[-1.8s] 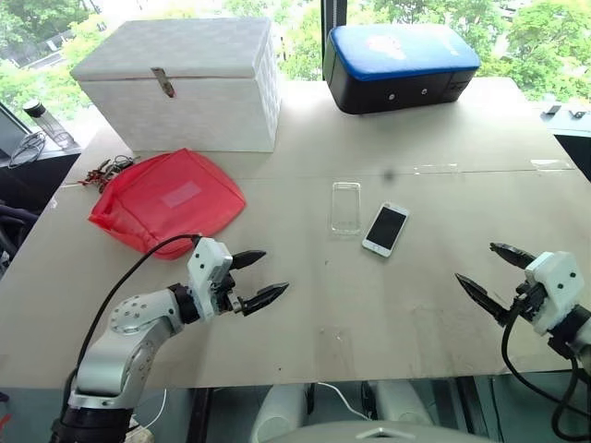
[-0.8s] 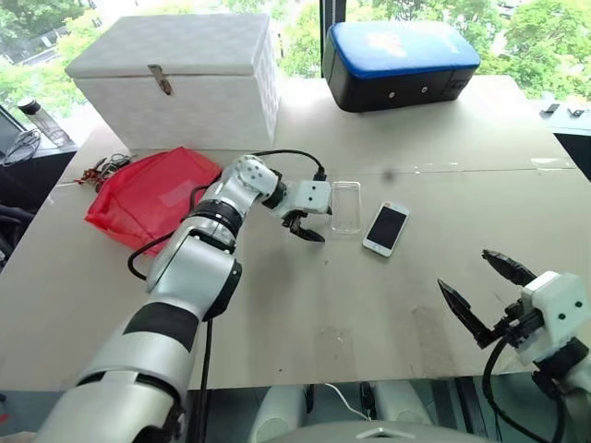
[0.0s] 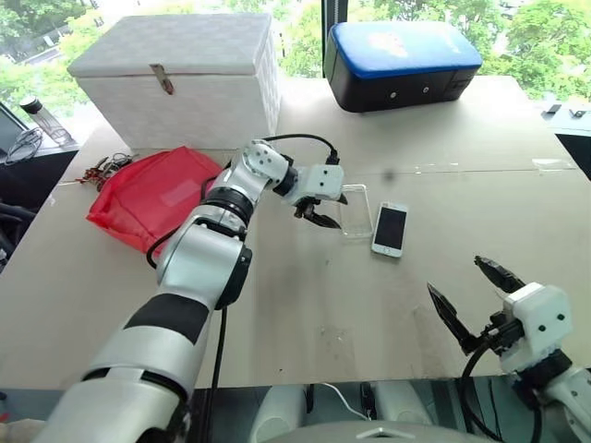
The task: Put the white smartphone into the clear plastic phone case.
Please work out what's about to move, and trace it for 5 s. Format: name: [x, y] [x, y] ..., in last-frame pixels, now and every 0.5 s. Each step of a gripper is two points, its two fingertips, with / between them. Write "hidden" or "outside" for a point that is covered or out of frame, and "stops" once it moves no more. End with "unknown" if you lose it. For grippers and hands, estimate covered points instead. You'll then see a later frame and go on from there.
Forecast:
clear plastic phone case: [355, 211] [355, 213] [349, 217] [341, 230] [333, 247] [334, 249] [335, 250] [335, 251] [332, 252] [329, 252] [326, 252]
white smartphone: [390, 229] [392, 229] [393, 229] [395, 229] [395, 230] [398, 230] [400, 231] [403, 232] [404, 232] [401, 231] [397, 226]
left gripper: [347, 203]/[342, 228] [348, 214]/[345, 224] [349, 224]/[348, 230] [348, 241]/[348, 246] [345, 259]/[346, 264] [332, 249]/[338, 265] [318, 238]/[330, 266] [307, 227]/[324, 264] [308, 223]/[327, 259] [300, 219]/[322, 253] [284, 204]/[310, 231]
right gripper: [475, 258]/[427, 282] [475, 277]/[429, 309] [477, 253]/[440, 291] [467, 233]/[439, 273] [450, 239]/[426, 279] [438, 235]/[413, 264] [426, 232]/[399, 249] [418, 228]/[391, 238] [420, 230]/[395, 245] [414, 227]/[391, 241] [401, 217]/[386, 227]

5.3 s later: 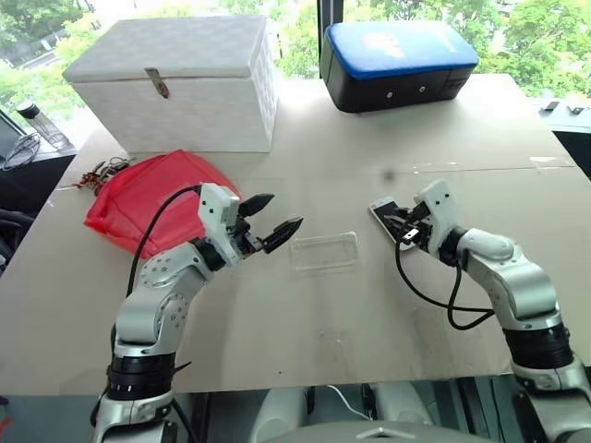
white smartphone: [395, 223] [404, 225] [401, 221] [375, 228] [342, 236] [334, 249] [342, 249] [340, 253] [337, 247] [338, 243] [341, 248]
left gripper: [274, 195]/[303, 218] [259, 209]/[290, 232] [268, 206]/[297, 232] [262, 209]/[291, 234] [253, 212]/[282, 237] [241, 228]/[270, 251] [237, 232]/[267, 255] [240, 231]/[269, 254] [245, 229]/[273, 255] [259, 245]/[276, 263] [283, 263]/[284, 267]
right gripper: [393, 211]/[383, 218] [392, 200]/[381, 212] [413, 207]/[383, 230] [382, 213]/[362, 240] [344, 219]/[335, 251] [333, 231]/[333, 265] [337, 231]/[344, 265] [335, 234]/[345, 268] [335, 226]/[342, 259] [339, 226]/[341, 246] [354, 236]/[355, 240]

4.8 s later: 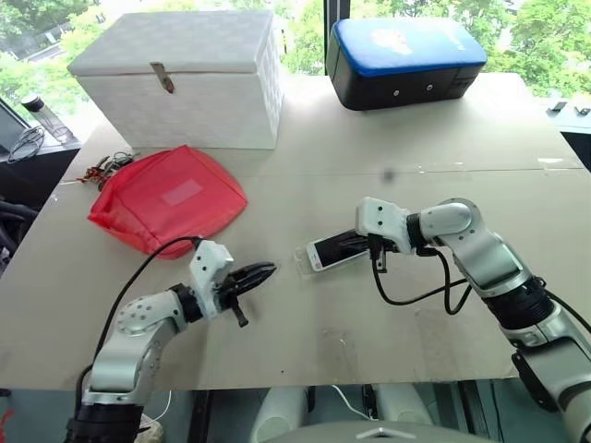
clear plastic phone case: [327, 255] [328, 255] [332, 252] [319, 242] stops
white smartphone: [340, 248] [344, 247] [336, 249] [320, 241] stops
left gripper: [274, 264]/[276, 268] [296, 262]/[297, 266] [301, 261]/[302, 265] [287, 235]/[288, 239] [284, 215]/[284, 219] [295, 214]/[296, 217] [290, 213]/[291, 216] [295, 226]/[296, 231] [286, 215]/[287, 219] [281, 218]/[282, 221] [285, 222]/[286, 226]
right gripper: [339, 241]/[340, 245] [377, 229]/[378, 234] [370, 238]/[370, 243] [354, 245]/[354, 250] [380, 232]/[381, 236] [381, 230]/[382, 234] [363, 238]/[363, 241] [358, 243]/[359, 247] [354, 245]/[354, 248] [359, 244]/[359, 247] [368, 237]/[368, 241]

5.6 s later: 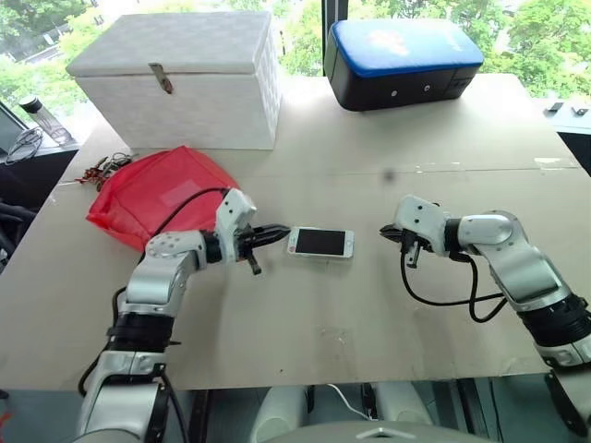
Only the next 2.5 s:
left gripper: [290, 227]/[290, 231] [306, 234]/[306, 238] [316, 241]/[316, 245] [315, 247]/[315, 252] [310, 242]/[312, 248] [287, 210]/[299, 221]
right gripper: [380, 230]/[380, 234] [356, 233]/[356, 238] [343, 237]/[343, 241] [343, 245]/[343, 250] [356, 249]/[353, 256] [406, 225]/[390, 246]

